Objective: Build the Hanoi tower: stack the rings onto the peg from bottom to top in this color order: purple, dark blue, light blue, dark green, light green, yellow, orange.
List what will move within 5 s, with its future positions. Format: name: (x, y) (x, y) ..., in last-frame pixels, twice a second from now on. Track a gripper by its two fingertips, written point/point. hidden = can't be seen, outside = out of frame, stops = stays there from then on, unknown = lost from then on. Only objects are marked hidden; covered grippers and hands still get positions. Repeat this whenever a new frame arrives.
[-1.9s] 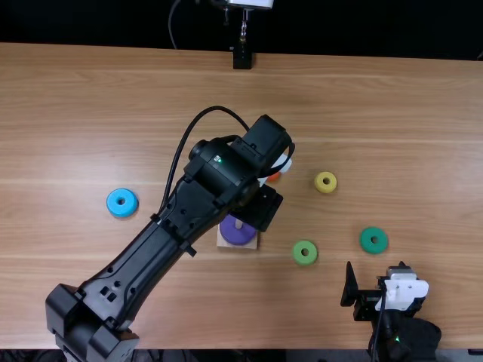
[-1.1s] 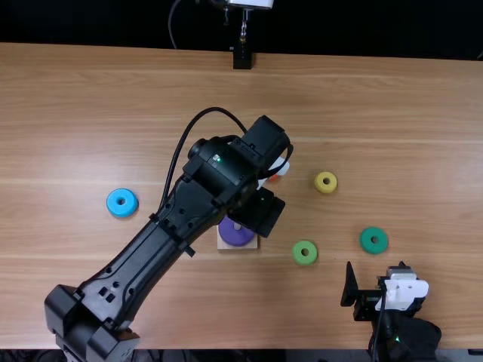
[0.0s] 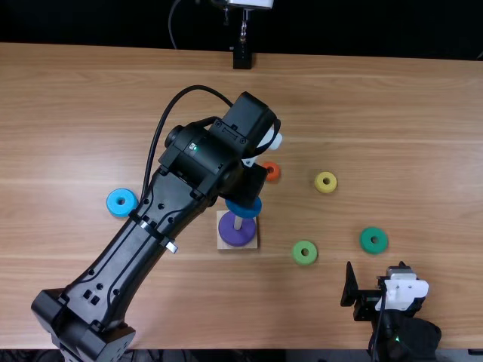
dark blue ring: (244, 204) hidden hidden hidden (238, 226) stops
robot's left gripper: (232, 179)/(249, 186) (238, 183)/(242, 185) (237, 194)/(237, 194) (238, 208)/(238, 208) (233, 202)/(246, 209) (190, 174)/(228, 187) (151, 165)/(199, 172) (118, 175)/(168, 176) (106, 178)/(155, 182) (101, 186)/(148, 191) (101, 192)/(146, 197)

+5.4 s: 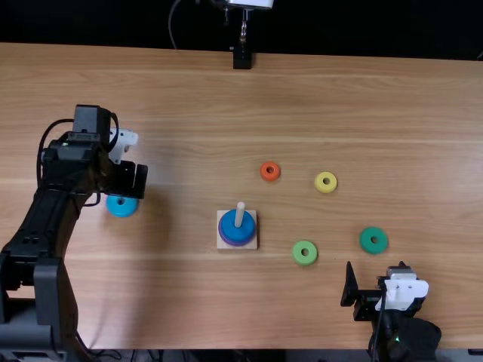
light blue ring: (122, 203) (122, 203) (122, 203) (121, 203) (119, 203) (118, 203) (123, 214) (135, 218) (154, 212) (174, 207) (197, 206)
robot's left gripper: (97, 180)/(141, 185) (98, 184)/(142, 189) (93, 187)/(136, 190) (93, 194)/(136, 197) (94, 197)/(137, 201) (94, 200)/(136, 203) (104, 203)/(133, 206) (117, 217)/(147, 222) (132, 201)/(163, 211) (159, 194)/(194, 205) (181, 201)/(215, 213)

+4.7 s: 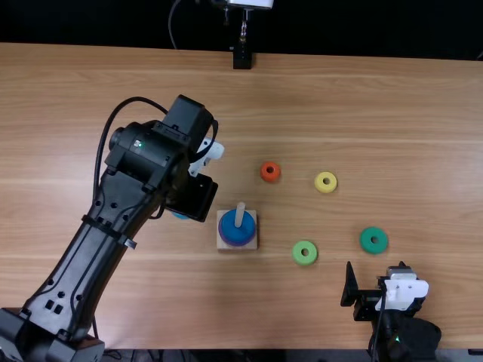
light blue ring: (184, 204) (206, 207) hidden hidden hidden hidden hidden (239, 207) (239, 222) stops
robot's left gripper: (170, 195)/(204, 207) (193, 198)/(227, 210) (214, 188)/(248, 201) (218, 190)/(252, 203) (223, 194)/(257, 206) (226, 196)/(259, 209) (226, 196)/(259, 209) (226, 199)/(258, 212) (214, 206)/(257, 222) (226, 185)/(272, 202) (209, 137)/(260, 147)

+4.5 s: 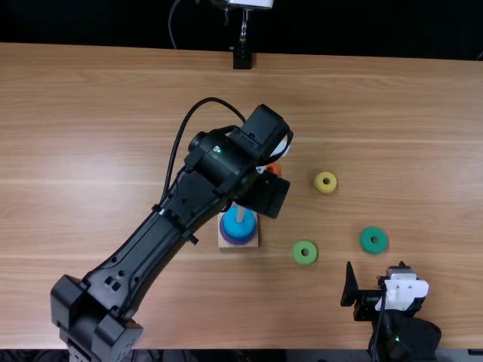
robot's left gripper: (228, 180)/(275, 197) (204, 136)/(255, 145) (133, 144)/(186, 143) (87, 161)/(141, 158) (66, 189)/(122, 190) (60, 223)/(115, 223) (73, 234)/(125, 237) (77, 241)/(128, 244) (75, 243)/(126, 246) (78, 254)/(128, 256) (79, 256)/(129, 258)

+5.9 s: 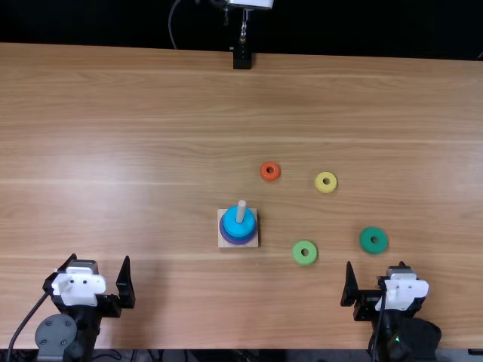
robot's right gripper: (349, 263)/(398, 262) (364, 247)/(419, 248) (390, 207)/(450, 212) (373, 202)/(427, 202) (359, 208)/(406, 215) (358, 218)/(403, 227) (360, 228)/(405, 233) (359, 231)/(404, 235) (358, 233)/(402, 237) (359, 234)/(399, 238) (365, 235)/(393, 239)

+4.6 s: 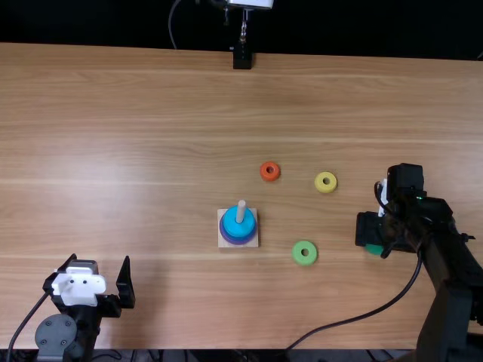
dark green ring: (377, 241) (380, 242) (363, 225) hidden hidden hidden hidden hidden hidden (240, 219) (240, 219)
robot's right gripper: (362, 235)/(396, 238) (365, 235)/(393, 239) (346, 216)/(375, 217) (304, 203)/(334, 195) (270, 200)/(299, 187) (247, 195)/(276, 180) (231, 202)/(259, 185) (222, 208)/(249, 190) (233, 226)/(264, 205) (219, 211)/(260, 184) (199, 167)/(244, 142)

